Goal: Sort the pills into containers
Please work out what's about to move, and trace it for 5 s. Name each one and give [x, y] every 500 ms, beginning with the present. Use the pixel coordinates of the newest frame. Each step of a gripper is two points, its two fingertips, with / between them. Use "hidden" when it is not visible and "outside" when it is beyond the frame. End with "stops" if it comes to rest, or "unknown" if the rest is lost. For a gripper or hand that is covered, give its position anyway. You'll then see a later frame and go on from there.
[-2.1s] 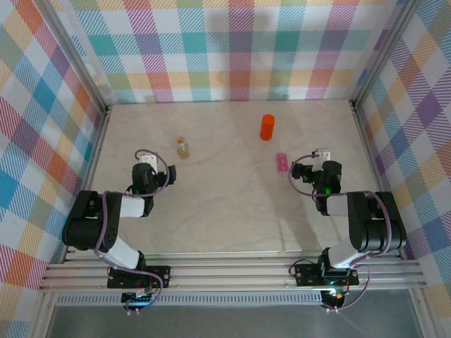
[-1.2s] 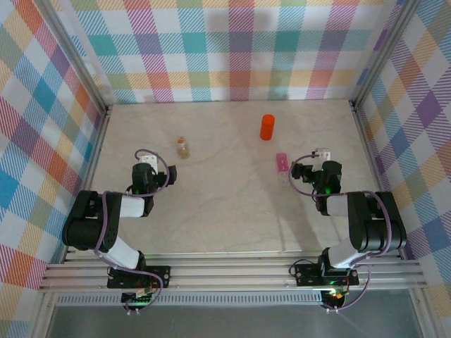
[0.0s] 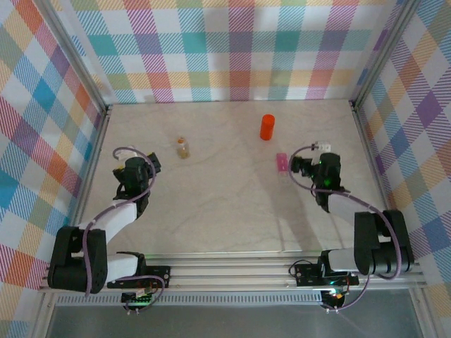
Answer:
pink and clear pill organizer: [283, 168] [283, 168] [283, 168] [283, 168] [283, 168] [281, 169] [263, 175] [247, 180] [244, 177] [242, 174] [241, 173]
robot's left gripper: [125, 166]/[149, 156] [123, 174]/[144, 159] [125, 173]/[146, 159] [123, 172]/[143, 157] [123, 174]/[143, 158] [122, 175]/[142, 159] [122, 175]/[142, 159] [122, 175]/[142, 159] [122, 175]/[142, 159] [130, 172]/[150, 157] [163, 155]/[186, 151]
robot's right gripper: [297, 156]/[321, 156] [283, 116]/[305, 121] [266, 123]/[288, 125] [275, 160]/[297, 161] [275, 170]/[292, 169] [278, 173]/[287, 172] [263, 173]/[269, 169] [255, 182]/[254, 175] [252, 179]/[246, 166] [245, 155]/[249, 137] [246, 165]/[261, 160]

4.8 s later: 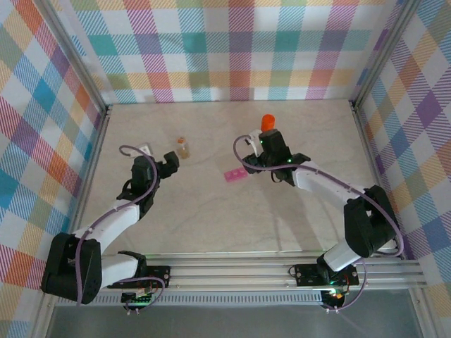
pink and clear pill organizer: [241, 173] [241, 173] [241, 173] [241, 174] [240, 175] [240, 176] [239, 177] [237, 177] [233, 175] [230, 174] [229, 174]
robot's left gripper: [148, 163]/[171, 154] [177, 163]/[199, 163] [188, 163]/[208, 166] [205, 162]/[220, 172] [213, 174]/[222, 190] [217, 175]/[224, 191] [220, 181]/[223, 190] [218, 182]/[221, 188] [213, 180]/[218, 185] [207, 171]/[216, 175] [210, 154]/[220, 158]
robot's right gripper: [247, 159]/[261, 150] [243, 162]/[258, 158] [244, 165]/[258, 163] [245, 166]/[255, 164] [245, 167]/[254, 164] [244, 168]/[254, 165] [244, 168]/[254, 165] [241, 168]/[251, 164] stops

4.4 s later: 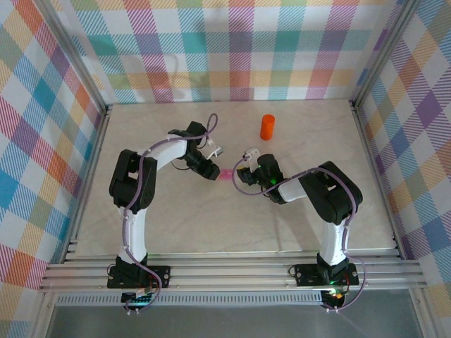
robot's left gripper: [208, 173]/[216, 178] [209, 157]/[218, 162] [208, 161]/[217, 165] [196, 151]/[209, 157] [200, 169]/[212, 175] [205, 153]/[217, 159] [199, 146]/[213, 151] [188, 165]/[203, 168] [193, 168]/[206, 171] [196, 162]/[208, 164] [201, 154]/[214, 156]
robot's right gripper: [239, 169]/[249, 164] [239, 169]/[248, 163] [239, 169]/[247, 163] [238, 169]/[247, 163] [238, 169]/[247, 163] [237, 169]/[247, 163] [236, 168]/[245, 162] [236, 173]/[247, 165] [234, 177]/[243, 168] [231, 182]/[238, 174] [231, 187]/[235, 180]

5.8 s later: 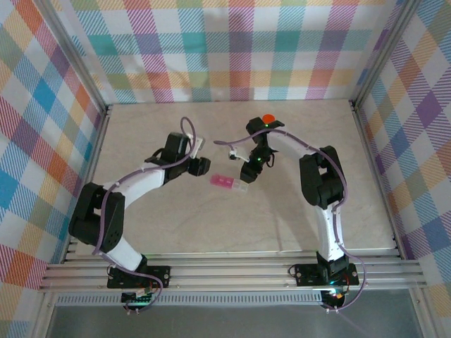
pink and clear pill organizer: [229, 183] [229, 183] [229, 183] [232, 182] [237, 179] [240, 176] [241, 176] [241, 176] [242, 180] [244, 185] [245, 187]
robot's left gripper: [194, 159]/[207, 163] [195, 163]/[207, 172] [200, 164]/[210, 174] [207, 160]/[216, 171] [212, 153]/[220, 164] [203, 146]/[215, 154] [167, 135]/[185, 133] [160, 151]/[178, 148] [158, 150]/[176, 147] [158, 151]/[176, 148] [159, 138]/[179, 133]
robot's right gripper: [243, 181]/[245, 174] [239, 183]/[241, 176] [240, 185]/[242, 177] [244, 189]/[246, 182] [247, 190]/[249, 181] [247, 176]/[252, 163] [244, 164]/[256, 154] [241, 188]/[251, 174] [252, 186]/[258, 178] [256, 194]/[258, 183] [248, 176]/[255, 158]

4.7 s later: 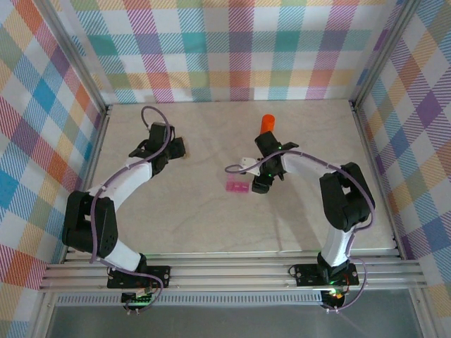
clear pill bottle: [183, 149] [183, 150] [182, 150] [183, 159] [195, 176] [216, 195] [220, 198] [220, 198] [220, 198] [220, 197] [219, 194]
robot's left gripper: [157, 149]/[177, 145] [166, 141]/[184, 138] [173, 144]/[185, 142] [174, 148]/[184, 148] [197, 176]/[206, 179] [217, 189]/[224, 194] [209, 186]/[223, 194] [168, 185]/[190, 188] [156, 187]/[178, 187] [155, 187]/[177, 187] [166, 188]/[187, 191]
robot's right gripper: [255, 188]/[258, 173] [244, 168]/[254, 152] [242, 173]/[253, 159] [243, 173]/[255, 160] [250, 176]/[265, 167] [253, 177]/[268, 169] [251, 181]/[266, 173] [228, 186]/[241, 179] [213, 195]/[226, 186] [215, 197]/[225, 190] [217, 193]/[221, 189]

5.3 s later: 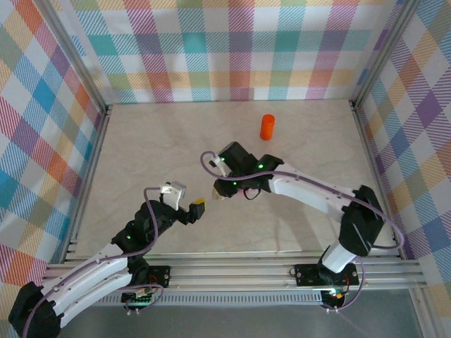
clear pill bottle: [219, 192] [218, 192] [216, 192] [215, 192] [215, 193] [216, 199] [217, 205] [217, 204] [216, 200] [214, 196] [211, 192]
brown bottle cap: hidden hidden hidden [225, 177] [225, 179] [228, 188] [232, 197] [233, 194] [236, 188] [243, 184] [250, 183]
robot's left gripper: [184, 188]/[203, 198] [204, 184]/[218, 202] [213, 181]/[224, 200] [216, 184]/[225, 201] [217, 186]/[224, 198] [222, 196]/[225, 210] [223, 201]/[226, 216] [222, 199]/[225, 214] [221, 196]/[225, 210] [212, 188]/[219, 200] [208, 191]/[215, 201]
robot's right gripper: [219, 187]/[224, 183] [225, 186]/[229, 182] [222, 187]/[225, 183] [220, 186]/[224, 182] [219, 186]/[222, 182] [228, 204]/[228, 194] [230, 208]/[227, 196] [231, 203]/[228, 192] [232, 197]/[231, 186] [241, 179]/[244, 171] [246, 187]/[250, 181]

